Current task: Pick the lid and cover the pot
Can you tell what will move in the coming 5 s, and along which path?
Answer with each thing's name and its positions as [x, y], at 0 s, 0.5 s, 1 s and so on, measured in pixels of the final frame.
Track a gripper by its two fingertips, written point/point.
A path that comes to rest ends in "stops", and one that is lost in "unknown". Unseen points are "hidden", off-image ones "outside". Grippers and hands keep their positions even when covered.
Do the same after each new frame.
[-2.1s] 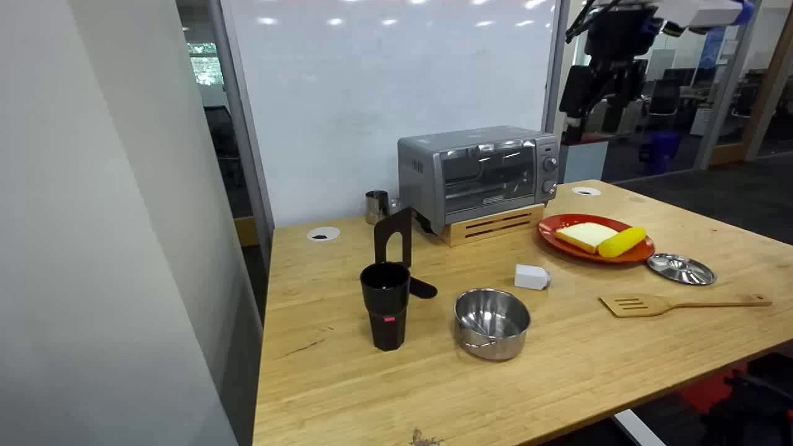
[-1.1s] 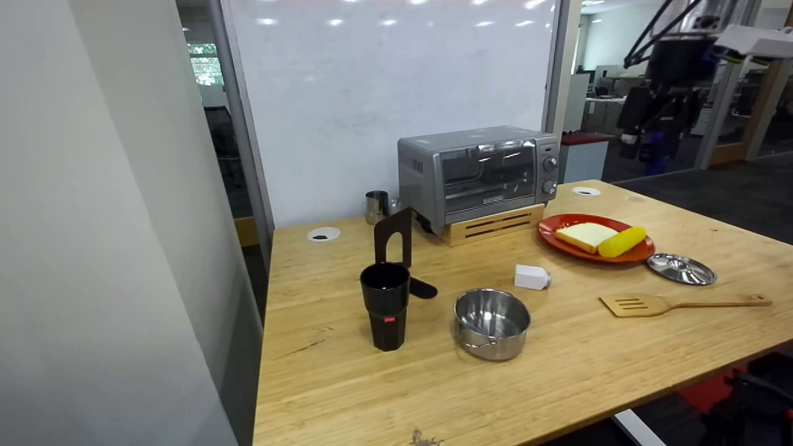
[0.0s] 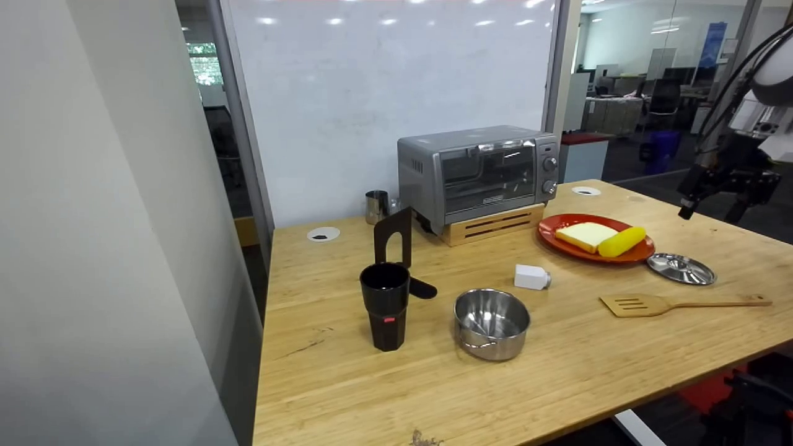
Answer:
round steel lid: [680, 269] [680, 269] [680, 269] [680, 269] [680, 269] [680, 269] [680, 269] [681, 269] [684, 267] [678, 265] [670, 256]
gripper: [728, 220]/[687, 217] [708, 228]/[668, 229] [702, 241]/[662, 244] [703, 248]/[664, 253] [710, 257]/[671, 262] [715, 257]/[676, 262] [713, 255]/[674, 261] [708, 258]/[669, 265] [695, 261]/[674, 265] [683, 263]/[681, 264] [674, 258]/[672, 258]

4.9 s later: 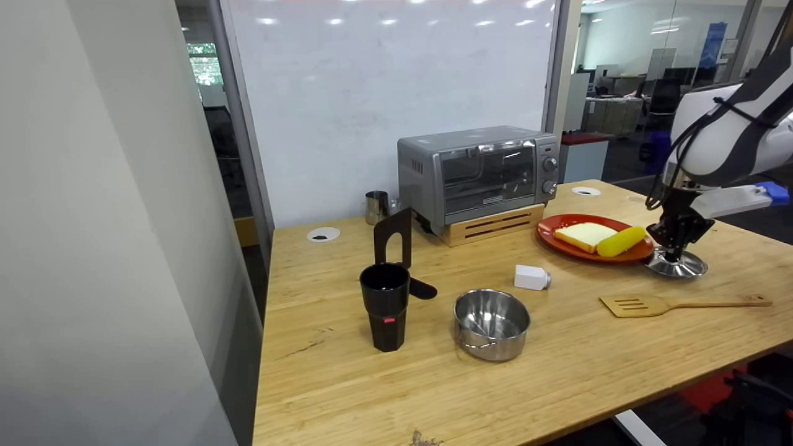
round steel lid: [674, 263] [659, 238] [644, 212] [620, 199] [579, 210] [559, 226] [548, 245] [537, 263] [523, 280] [507, 297] [490, 300]
yellow corn cob: [621, 242] [616, 245] [611, 248] stops
gripper: [673, 258]/[671, 258] [701, 256]/[700, 256] [685, 209]/[684, 210] [605, 192]/[605, 193] [565, 209]/[565, 210] [566, 208]/[566, 209] [558, 218]/[557, 219] [538, 255]/[538, 256] [521, 279]/[521, 280] [508, 294]/[508, 295] [488, 293]/[489, 295]

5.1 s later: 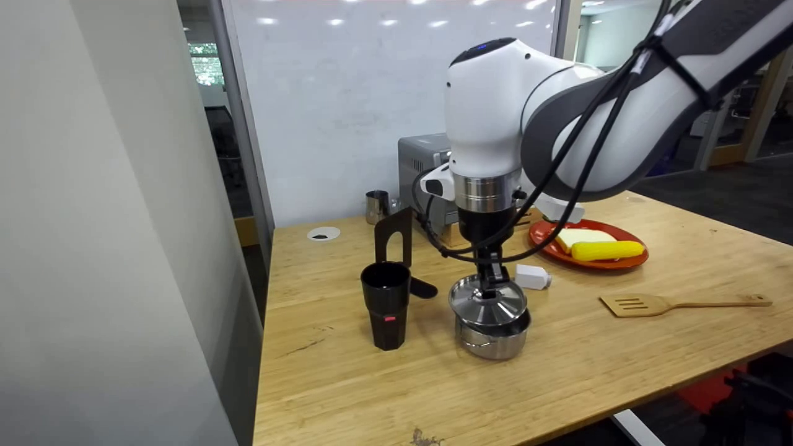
round steel lid: [488, 300] [489, 306] [496, 308] [501, 311] [502, 311] [501, 312] [498, 311] [494, 312] stops
gripper: [487, 294]/[487, 295] [487, 300]/[488, 301] [495, 301]/[496, 302] [501, 304]/[502, 305] [501, 304]/[502, 306] [500, 305]/[501, 306] [497, 303]/[498, 304] [494, 304]/[495, 306] [491, 307]/[492, 308] [488, 307]/[489, 308] [481, 297]/[496, 317]

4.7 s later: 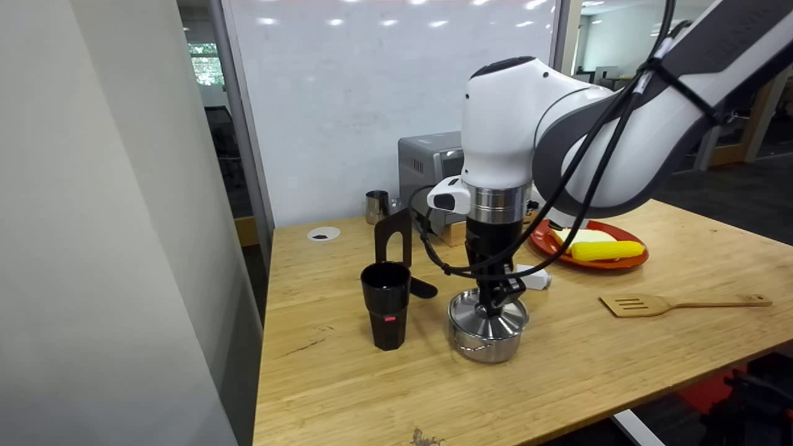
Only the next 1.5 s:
gripper: [485, 303]/[492, 313] [477, 291]/[499, 319] [492, 250]/[516, 284] [532, 155]/[538, 177]

